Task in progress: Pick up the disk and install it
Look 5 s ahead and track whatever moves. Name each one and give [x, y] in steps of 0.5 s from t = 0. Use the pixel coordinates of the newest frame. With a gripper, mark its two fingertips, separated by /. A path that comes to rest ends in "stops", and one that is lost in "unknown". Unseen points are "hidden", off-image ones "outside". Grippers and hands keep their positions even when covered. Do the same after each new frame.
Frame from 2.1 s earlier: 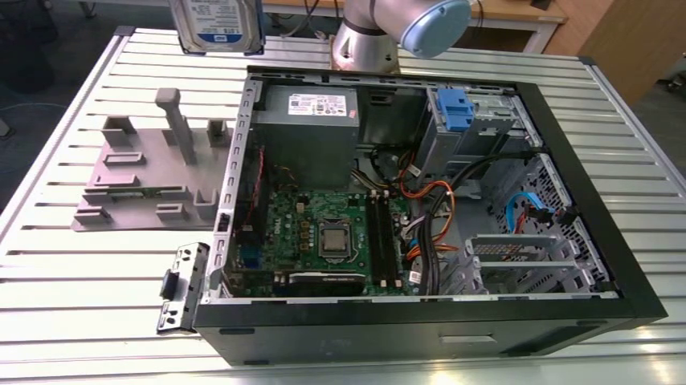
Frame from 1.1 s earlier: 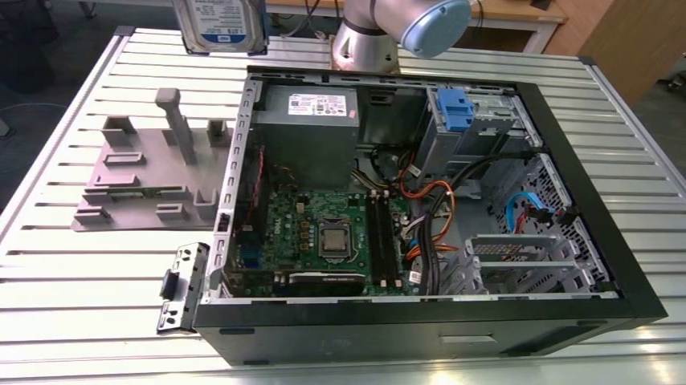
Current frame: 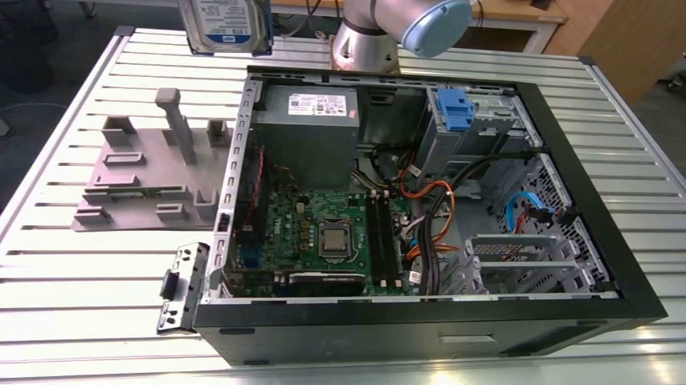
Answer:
hard disk in blue caddy: [224, 7] [226, 7] [227, 7] [229, 7] [231, 7] [233, 7] [234, 7] [236, 7] [239, 7] stops

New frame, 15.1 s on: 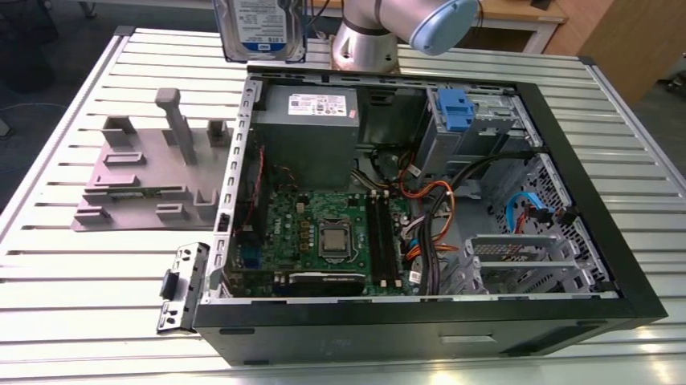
hard disk in blue caddy: [259, 12] [259, 13] [259, 13] [259, 14] [257, 18] [255, 23] stops

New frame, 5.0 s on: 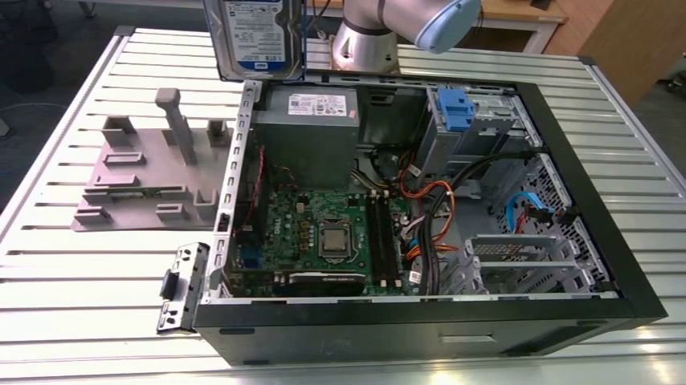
hard disk in blue caddy: [254, 27] [254, 27] [253, 30] [251, 35] [250, 40] [250, 40] [250, 41] [249, 43] [248, 48] [245, 56] [245, 57]
robot gripper: outside outside [230, 4]/[233, 1] [229, 9]/[231, 5] [227, 14]/[229, 10] [227, 14]/[229, 10] [227, 15]/[229, 11] [227, 17]/[229, 13] [225, 23]/[227, 18] [222, 32]/[224, 27] [222, 33]/[224, 28]

